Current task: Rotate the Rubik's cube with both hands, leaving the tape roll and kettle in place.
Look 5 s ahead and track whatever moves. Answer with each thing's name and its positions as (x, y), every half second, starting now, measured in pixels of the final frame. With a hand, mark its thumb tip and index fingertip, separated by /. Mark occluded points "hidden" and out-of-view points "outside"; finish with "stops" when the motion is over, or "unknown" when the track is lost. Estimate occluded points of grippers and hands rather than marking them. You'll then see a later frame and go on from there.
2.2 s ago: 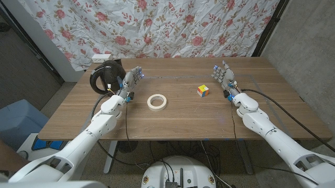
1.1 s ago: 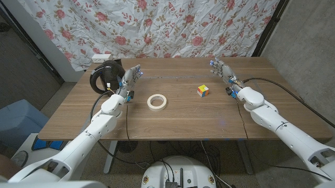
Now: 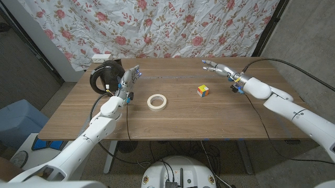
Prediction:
left robot hand: (134, 68)/(139, 66) (132, 69)/(137, 66) (131, 70)/(137, 67) (130, 71)/(136, 67) (130, 72)/(136, 67) (129, 73)/(135, 69) (128, 74)/(134, 70) (128, 74)/(133, 70) stops
right robot hand: (203, 68)/(203, 61) (202, 73)/(200, 62) (203, 76)/(199, 64) (205, 79)/(198, 67) (206, 83)/(198, 70) (207, 86)/(198, 73) (209, 89)/(198, 76) (210, 91)/(198, 79) (210, 93)/(198, 81) (210, 93)/(198, 83) (210, 92)/(198, 84)

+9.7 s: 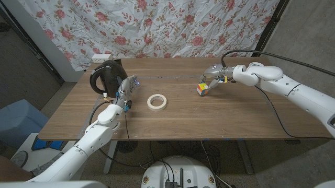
Rubik's cube: (203, 89) (200, 87) (198, 84) (195, 80) (193, 79) (192, 76) (191, 74) (190, 73) (188, 71) (187, 70) (185, 70)
left robot hand: (130, 78)/(136, 75) (132, 76)/(138, 73) (136, 73)/(141, 70) (140, 70)/(144, 67) (142, 68)/(147, 65) (146, 66)/(150, 63) (150, 64)/(153, 61) (157, 62)/(158, 59) (162, 63)/(163, 59) (165, 64)/(166, 60) (168, 64)/(168, 61)
right robot hand: (207, 89)/(200, 84) (205, 88)/(199, 81) (202, 86)/(198, 78) (200, 83)/(195, 75) (197, 81)/(194, 73) (196, 79)/(194, 70) (195, 77)/(194, 68) (193, 75)/(193, 68) (191, 74)/(192, 67) (188, 73)/(191, 66) (186, 73)/(189, 66)

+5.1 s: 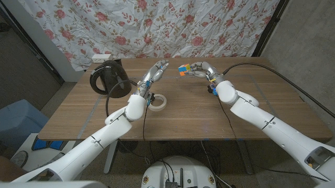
left robot hand: (168, 64)/(168, 61) (170, 63)/(170, 59) (173, 62)/(172, 59) (175, 63)/(174, 60) (176, 63)/(177, 61) (176, 64)/(179, 62) stops

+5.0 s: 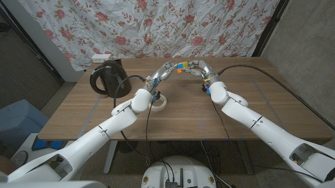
left robot hand: (175, 66)/(177, 64) (176, 66)/(177, 64) (176, 66)/(177, 64) (177, 66)/(177, 64) (177, 66)/(178, 64) (177, 66)/(178, 64) (178, 66)/(178, 64) (180, 65)/(178, 64) (182, 67)/(178, 64) stops

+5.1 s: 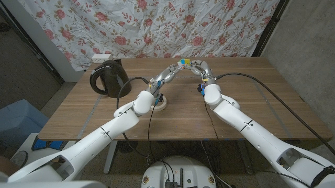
Rubik's cube: (184, 64) (185, 65) (186, 65) (186, 65) (185, 65) (185, 65) (186, 64) (188, 65) (190, 68) (191, 72) (192, 77)
left robot hand: (182, 67)/(179, 64) (181, 66)/(179, 64) (178, 65)/(177, 63) (174, 63)/(174, 62) (169, 61)/(168, 59) (165, 59)/(164, 57) (159, 58)/(160, 56) (153, 59)/(155, 57) (147, 60)/(151, 58) (143, 62)/(147, 60) (138, 64)/(142, 62)
right robot hand: (185, 66)/(191, 63) (186, 67)/(192, 63) (186, 67)/(192, 63) (186, 67)/(192, 63) (185, 67)/(192, 63) (186, 67)/(192, 63) (187, 68)/(192, 62) (189, 69)/(194, 62) (191, 71)/(195, 63) (194, 75)/(195, 67) (196, 79)/(195, 71)

